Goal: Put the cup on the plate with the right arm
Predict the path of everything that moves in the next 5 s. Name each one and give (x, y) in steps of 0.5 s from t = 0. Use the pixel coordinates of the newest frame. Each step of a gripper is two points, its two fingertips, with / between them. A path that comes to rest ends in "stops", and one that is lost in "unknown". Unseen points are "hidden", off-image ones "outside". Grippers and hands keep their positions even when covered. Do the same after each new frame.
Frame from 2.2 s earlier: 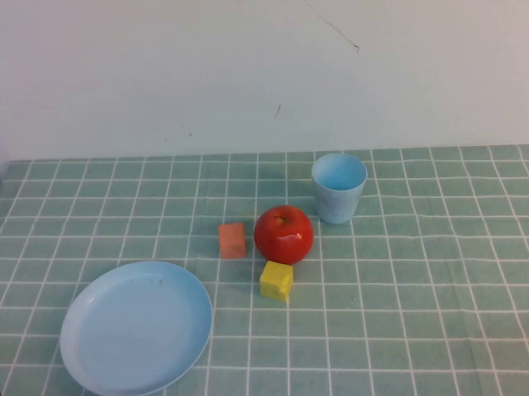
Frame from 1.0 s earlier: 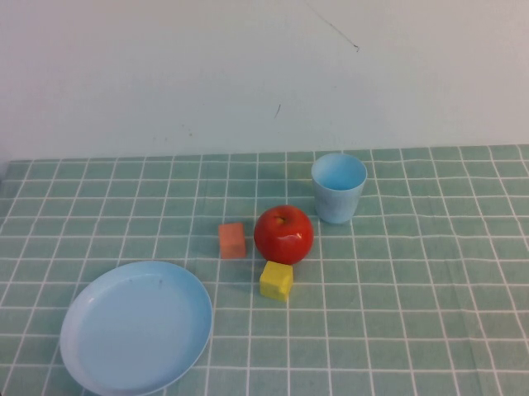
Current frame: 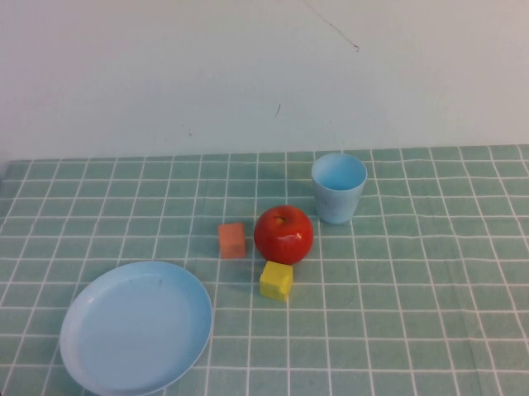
black robot gripper: outside outside outside outside outside outside (419, 152)/(424, 140) (347, 162)/(363, 138) (344, 166)/(360, 147) (346, 170)/(356, 159) (334, 172)/(338, 167)

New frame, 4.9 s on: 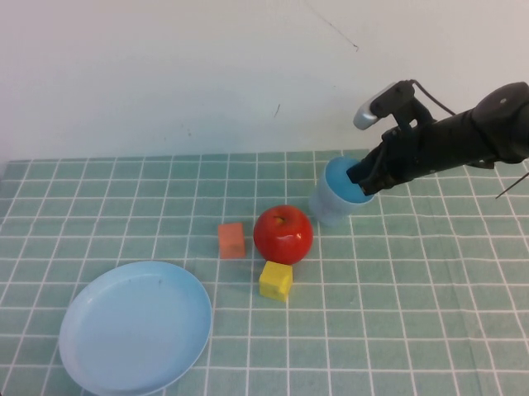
light blue cup: (341, 191) (277, 184) (213, 201) (162, 294) (163, 303) (157, 302) (151, 300) (147, 298) stops
black robot gripper: (348, 174)/(352, 169) (278, 162)/(283, 157) (208, 175)/(213, 169) (151, 266)/(155, 260) (154, 280)/(157, 273) (151, 285)/(155, 276) (147, 290)/(153, 279) (141, 276)/(145, 261) (128, 232)/(128, 210) (231, 121)/(230, 97) outside

